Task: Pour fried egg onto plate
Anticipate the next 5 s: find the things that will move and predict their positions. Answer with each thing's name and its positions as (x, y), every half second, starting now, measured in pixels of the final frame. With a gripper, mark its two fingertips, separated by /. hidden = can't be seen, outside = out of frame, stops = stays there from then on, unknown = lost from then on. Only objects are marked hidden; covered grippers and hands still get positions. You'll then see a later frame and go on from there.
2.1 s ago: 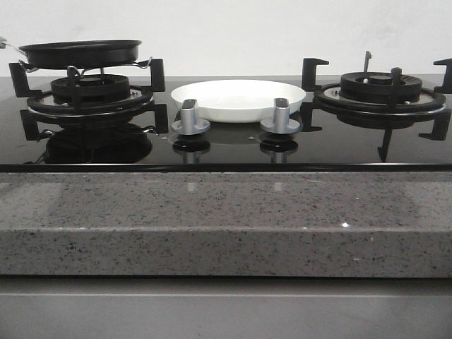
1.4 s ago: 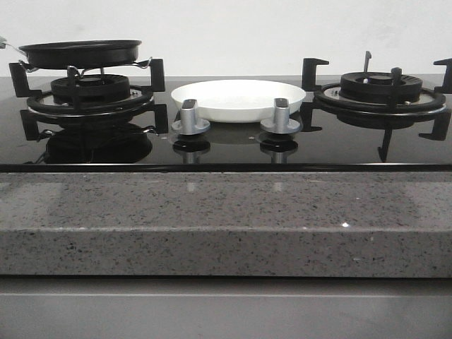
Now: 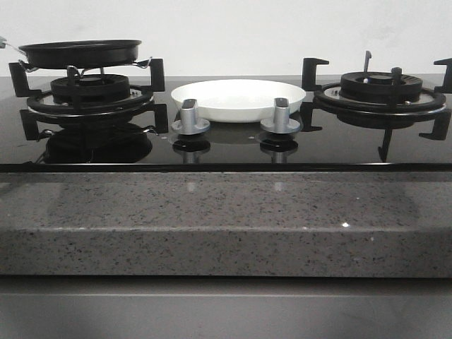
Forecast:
white plate: (238, 100) (238, 100) (238, 100) (238, 100) (238, 100) (238, 100) (238, 100) (238, 101) (238, 101) (233, 80) (218, 10)
robot's right gripper: outside outside outside outside (330, 16)/(362, 25) (303, 61)/(332, 65) (297, 85)/(311, 87) (298, 87)/(312, 89) (304, 88)/(306, 89) (302, 67)/(304, 67) outside

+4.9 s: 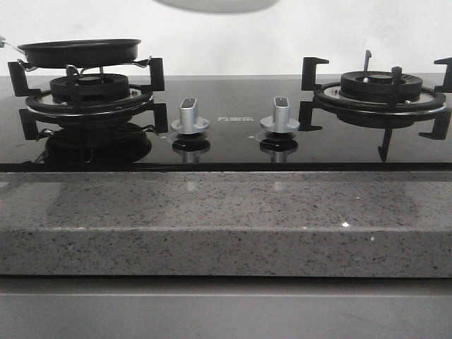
white plate: (215, 1) (231, 49) (246, 97) stops
robot's left gripper: outside outside outside outside outside outside outside outside (2, 44)/outside (4, 33)/(8, 6) (5, 24)/(7, 12)
robot's right gripper: outside outside (356, 64)/(359, 65) (340, 72)/(342, 72) stops

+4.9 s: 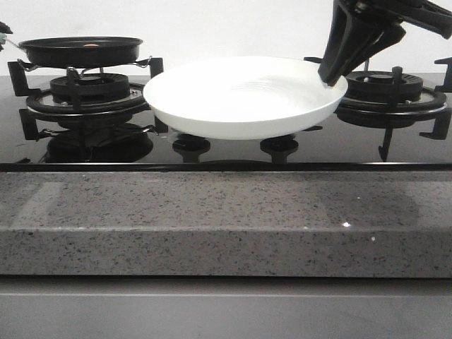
black frying pan: (81, 52) (80, 43) (129, 27) (179, 12) (205, 8) (215, 13) (142, 15) (85, 25) (80, 46) (82, 52) (82, 52)
fried egg: (89, 50) (87, 44) (135, 28) (182, 12) (214, 37) (234, 88) stops
robot's left gripper: (5, 25)/(7, 13) (1, 6)/outside outside outside outside outside outside outside (6, 16)/(7, 5) (9, 35)/(12, 10) outside

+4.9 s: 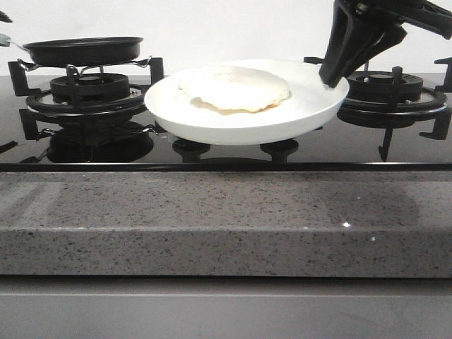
white plate: (246, 102) (246, 102) (246, 102) (246, 102) (243, 95) (226, 52) (229, 61) (231, 90) (230, 102) stops
fried egg: (234, 88) (234, 88) (234, 88) (234, 88) (231, 81) (217, 40) (222, 53) (225, 82) (224, 95) stops
robot's left gripper: (1, 40)/(4, 4) outside outside outside outside stops
robot's right gripper: (342, 74)/(344, 74) (342, 74)/(344, 74) (342, 74)/(344, 74) (342, 74)/(344, 74) (342, 74)/(344, 74) (328, 33)/(330, 34) (299, 39)/(301, 39) (304, 83)/(307, 84) (297, 68)/(314, 73) outside outside

